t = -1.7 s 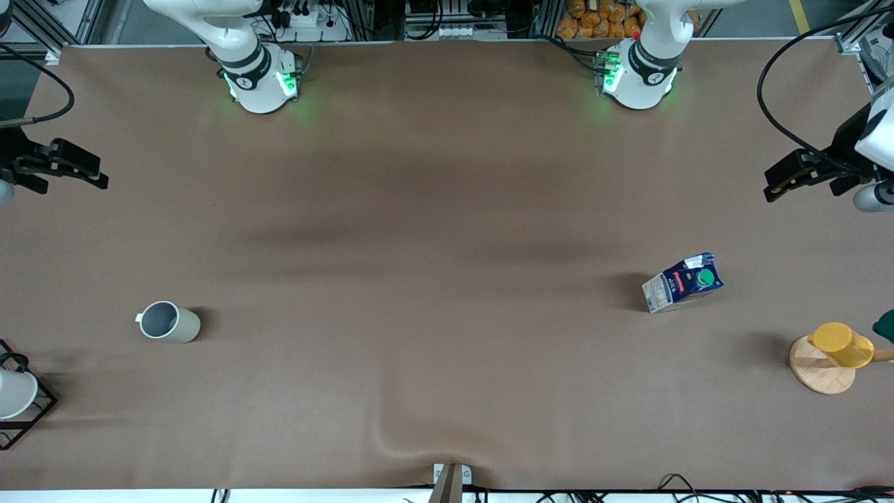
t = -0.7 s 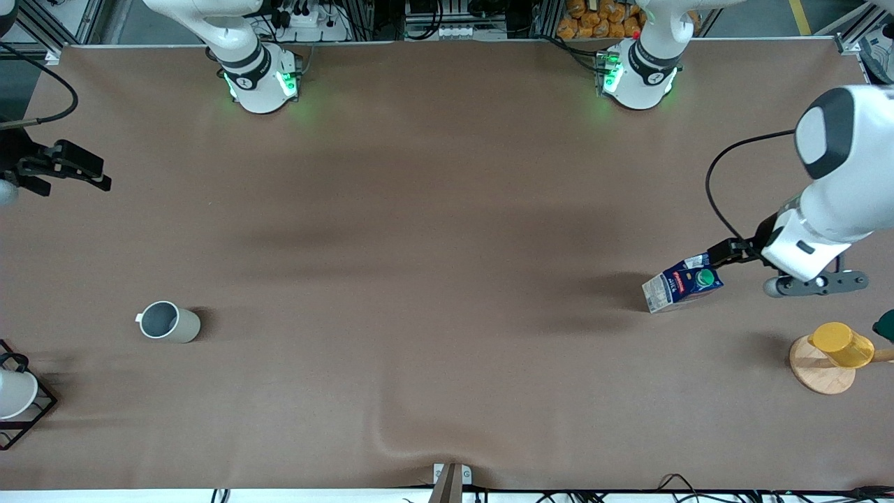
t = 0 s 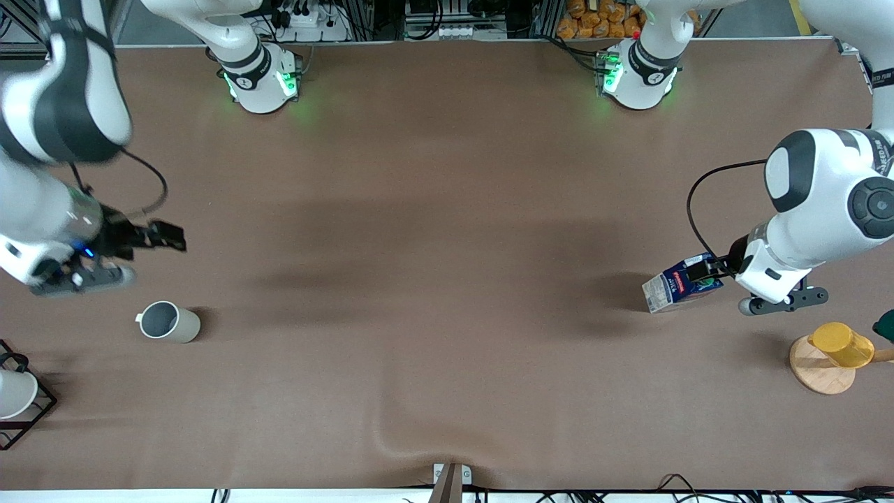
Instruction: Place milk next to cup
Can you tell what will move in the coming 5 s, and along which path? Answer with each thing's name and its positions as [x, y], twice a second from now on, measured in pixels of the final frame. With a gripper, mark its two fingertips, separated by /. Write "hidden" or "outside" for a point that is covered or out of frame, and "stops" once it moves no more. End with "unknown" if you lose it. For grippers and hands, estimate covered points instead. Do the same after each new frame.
blue and white milk carton: [683, 282] [683, 282] [683, 282] [684, 282] [685, 284] [684, 287] [662, 278] [632, 271] [601, 264] [537, 231] [508, 215]
grey cup with handle: [169, 321] [169, 321] [169, 321] [169, 321] [169, 321] [169, 321] [170, 322] [176, 324] [182, 326] [225, 333] [290, 323]
robot's left gripper: [693, 278]/[735, 270] [685, 282]/[726, 274] [682, 280]/[722, 272] [687, 281]/[718, 273] [690, 282]/[710, 277] [692, 284]/[710, 280] [669, 272]/[688, 270] [648, 266]/[667, 266] [608, 252]/[627, 252] [539, 218]/[558, 217] [506, 200]/[525, 198]
robot's right gripper: [132, 253]/[181, 244] [165, 291]/[208, 285] [166, 311]/[207, 306] [144, 319]/[185, 310] [161, 317]/[199, 309] [167, 319]/[204, 311] [170, 318]/[203, 311] [183, 316]/[188, 315] [195, 320]/[197, 319] [238, 324]/[240, 323] [303, 318]/[306, 318]

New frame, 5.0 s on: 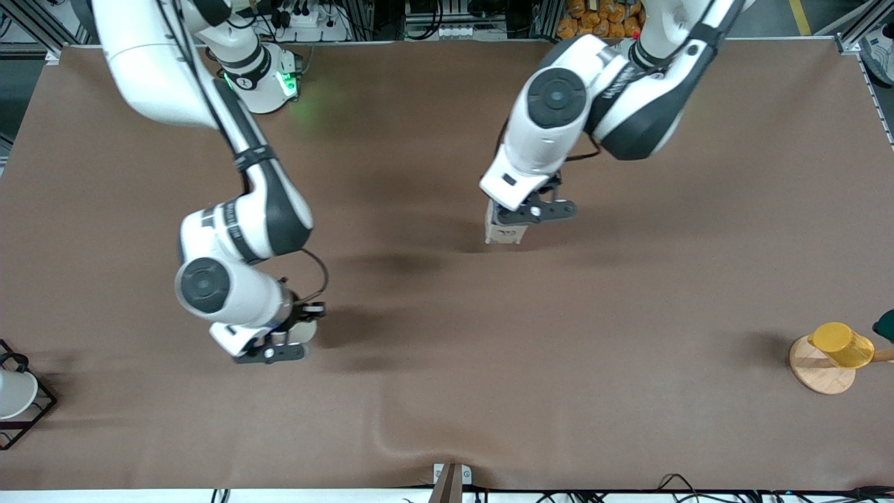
blue and white milk carton: [507, 214] [543, 219] [578, 225] [614, 230] [581, 221] [538, 215] [489, 214] [441, 214] [430, 219] [425, 224] [427, 228]
grey cup with handle: [293, 323] hidden hidden hidden hidden [415, 284] stops
robot's left gripper: [503, 199]/[522, 196] [539, 216]/[559, 212] [610, 233]/[629, 227] [621, 223]/[641, 217] [597, 216]/[617, 211] [527, 195]/[547, 193] [469, 186]/[488, 186] [426, 196]/[443, 195] [416, 206]/[433, 205] [416, 209]/[433, 208] [420, 215]/[437, 214]
robot's right gripper: [307, 317]/[309, 317] [383, 298]/[385, 297] [432, 272]/[434, 272] [423, 276]/[436, 273] [414, 277]/[453, 269] [344, 280]/[388, 271] [220, 300]/[267, 289] [144, 251]/[197, 243] [77, 228]/[134, 220] [43, 202]/[103, 195] [34, 181]/[92, 182]

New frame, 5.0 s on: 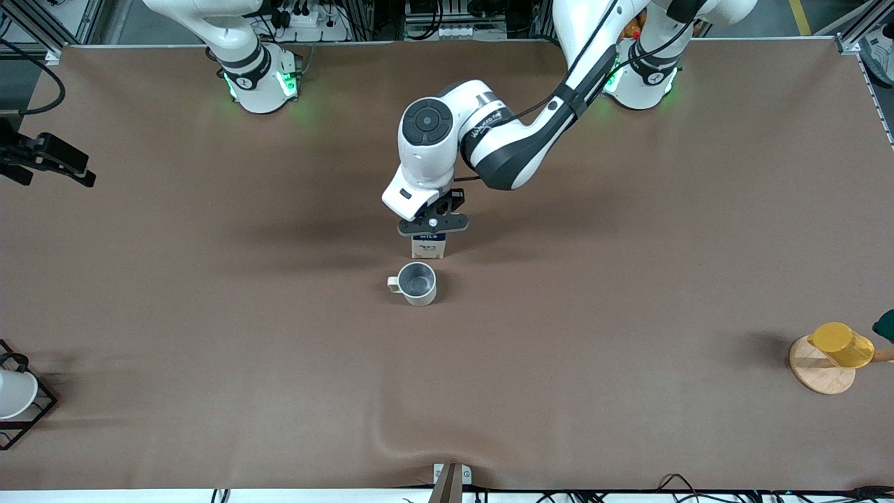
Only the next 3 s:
robot's left gripper: [420, 215]/[437, 214] [408, 220]/[446, 217] [414, 210]/[459, 205] [560, 244]/[609, 225] [676, 238]/[730, 222] [710, 220]/[767, 206] [748, 204]/[805, 191]

